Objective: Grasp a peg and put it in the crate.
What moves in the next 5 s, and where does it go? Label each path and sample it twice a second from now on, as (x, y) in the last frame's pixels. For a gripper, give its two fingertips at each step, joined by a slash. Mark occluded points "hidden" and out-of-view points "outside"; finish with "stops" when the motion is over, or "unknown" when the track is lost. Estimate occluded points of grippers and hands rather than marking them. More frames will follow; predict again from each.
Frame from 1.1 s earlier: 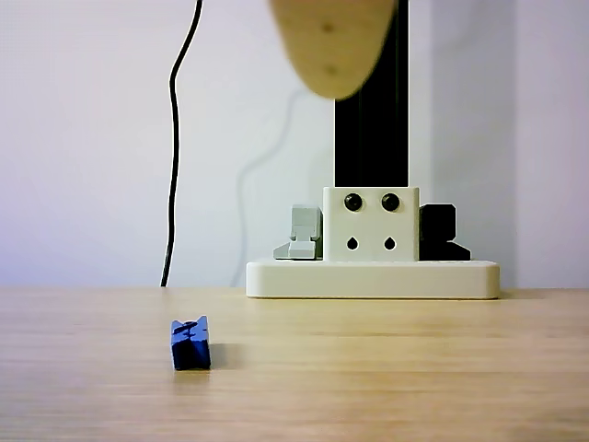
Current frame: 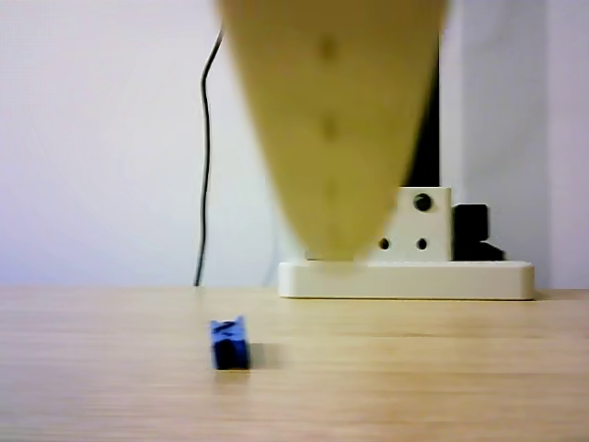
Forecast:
blue clothes peg: (229, 343) (219, 342) (217, 342) (244, 340) (277, 338) (305, 338) (330, 327) (342, 213) (341, 22) (345, 77) (347, 103)
white robot gripper: (333, 239)/(337, 267) (340, 135)/(360, 159) (344, 141)/(374, 155) (313, 220)/(371, 223) (262, 308)/(368, 303) (275, 340)/(369, 335) (304, 346)/(369, 344) (321, 236)/(366, 237) (317, 38)/(364, 45) (315, 104)/(367, 114) (316, 134)/(368, 143)

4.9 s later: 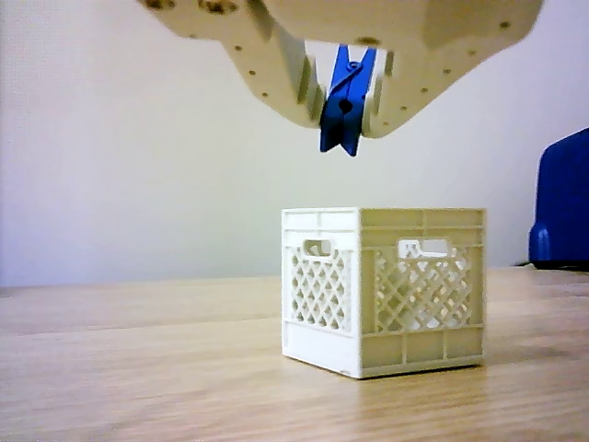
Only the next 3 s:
blue clothes peg: (347, 97) (345, 127) (335, 175) (252, 249) hidden hidden hidden
white robot gripper: (316, 128)/(368, 137) (316, 156)/(365, 165) (307, 155)/(365, 165) (330, 155)/(365, 164) (327, 103)/(351, 114) (324, 51)/(336, 63) (322, 9)/(324, 23)

